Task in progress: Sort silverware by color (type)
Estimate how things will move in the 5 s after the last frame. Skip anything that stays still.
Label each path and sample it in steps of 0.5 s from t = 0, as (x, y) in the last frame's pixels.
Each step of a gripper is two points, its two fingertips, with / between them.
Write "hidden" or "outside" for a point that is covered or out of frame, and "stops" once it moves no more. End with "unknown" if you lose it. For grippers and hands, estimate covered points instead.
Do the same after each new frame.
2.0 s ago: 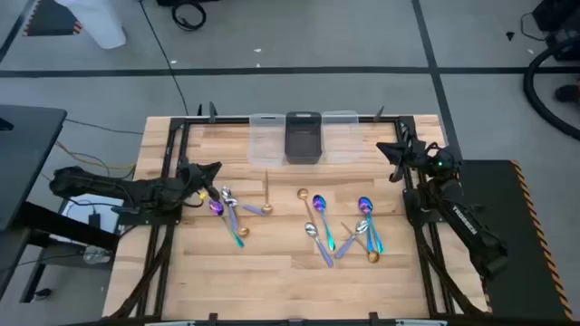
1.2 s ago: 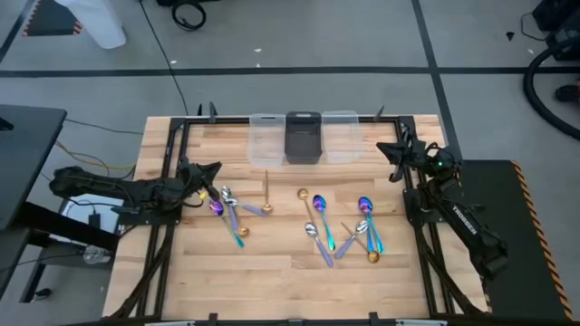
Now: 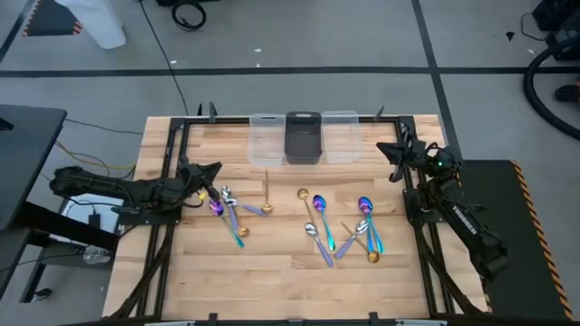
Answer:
robot's left gripper: (221, 163)/(223, 165) (221, 162)/(223, 164) (218, 154)/(219, 155) (212, 147)/(212, 147) (203, 132)/(203, 132) (213, 125)/(213, 124) (235, 147)/(237, 147) (238, 150)/(241, 152) (234, 142)/(238, 143) (235, 144)/(239, 146) (234, 148)/(238, 150)
robot's right gripper: (377, 143)/(377, 142) (377, 143)/(377, 142) (392, 122)/(392, 122) (394, 120)/(394, 121) (388, 125)/(388, 125) (369, 134)/(369, 134) (351, 151)/(352, 151) (337, 191)/(340, 191) (324, 209)/(327, 207) (320, 221)/(329, 214) (319, 221)/(328, 216)

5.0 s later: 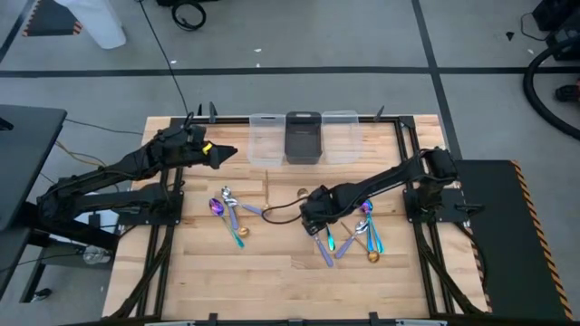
iridescent spoon: (324, 220) (322, 222) (322, 223) (323, 224) (323, 208) (324, 185) (332, 155) (335, 133) (333, 117) (338, 123) (342, 129)
robot's left gripper: (234, 148)/(238, 150) (236, 152)/(239, 154) (237, 154)/(240, 157) (237, 154)/(240, 156) (237, 153)/(240, 156) (234, 147)/(238, 150) (230, 133)/(235, 136) (226, 129)/(232, 131) stops
robot's right gripper: (319, 221)/(328, 216) (316, 221)/(324, 217) (319, 220)/(321, 219) (320, 220)/(321, 220) (318, 206)/(319, 206) (320, 175)/(321, 174) (327, 150)/(328, 150) (333, 126)/(333, 126) (327, 118)/(327, 117) (333, 123)/(333, 122) (336, 131)/(336, 130)

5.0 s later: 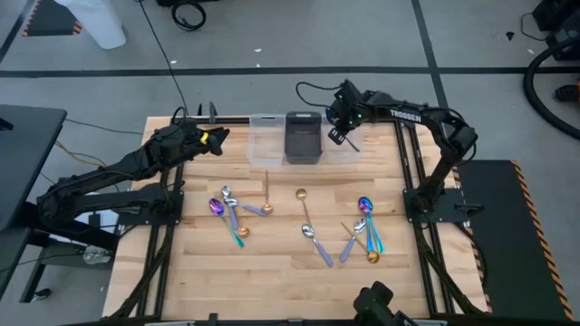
iridescent spoon: (342, 129) (342, 133) (342, 137) (341, 140) stops
robot's left gripper: (224, 128)/(230, 130) (224, 129)/(230, 130) (224, 129)/(230, 130) (224, 129)/(230, 130) (224, 129)/(230, 130) (225, 131)/(231, 132) (229, 140)/(234, 142) (232, 146)/(236, 149) (232, 147)/(237, 149) (233, 153)/(237, 156) (232, 161)/(236, 164)
robot's right gripper: (336, 131)/(336, 130) (336, 136)/(336, 135) (337, 141)/(337, 140) (336, 142)/(338, 140) (334, 140)/(338, 136) (329, 133)/(334, 128) (324, 140)/(330, 137) (316, 158)/(323, 155) (309, 170)/(316, 166) (299, 190)/(306, 187) (304, 210)/(311, 206)

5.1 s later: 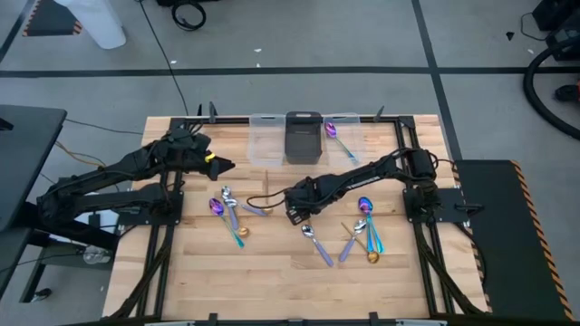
gold spoon: (304, 206) (307, 209) (305, 201) (305, 194) (298, 168) (297, 148) (299, 131) (301, 131) (303, 134) (304, 137) (306, 138)
robot's left gripper: (232, 162)/(236, 165) (233, 167)/(236, 170) (233, 167)/(236, 170) (233, 165)/(236, 168) (233, 158)/(237, 161) (232, 155)/(236, 157) (231, 149)/(236, 151) stops
robot's right gripper: (304, 213)/(311, 209) (308, 211)/(309, 210) (308, 204)/(308, 204) (306, 193)/(306, 193) (299, 169)/(300, 169) (298, 149)/(299, 149) (299, 131)/(300, 131) (305, 132)/(305, 132) (306, 137)/(306, 137) (305, 141)/(305, 141) (303, 141)/(307, 140)

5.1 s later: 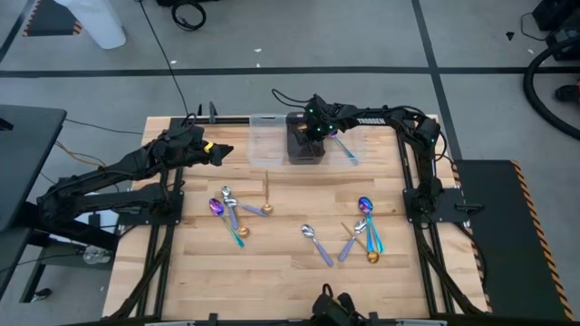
robot's left gripper: (229, 146)/(234, 147) (229, 146)/(234, 147) (229, 146)/(234, 147) (229, 147)/(234, 148) (230, 149)/(235, 150) (230, 152)/(235, 153) (225, 159)/(231, 161) stops
robot's right gripper: (303, 141)/(307, 140) (301, 142)/(305, 141) (292, 130)/(295, 129) (276, 117)/(280, 116) (268, 128)/(271, 125) (276, 154)/(279, 151) (283, 176)/(287, 172) (290, 194)/(293, 189) (308, 214)/(312, 209) (322, 231)/(326, 227) (339, 229)/(343, 226)

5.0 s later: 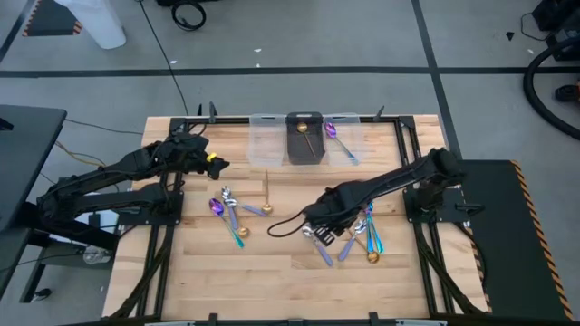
robot's right gripper: (339, 229)/(343, 226) (355, 223)/(359, 221) (366, 220)/(370, 218) (373, 223)/(378, 220) (372, 223)/(379, 220) (370, 220)/(377, 217) (370, 224)/(376, 220) (376, 222)/(382, 220) stops

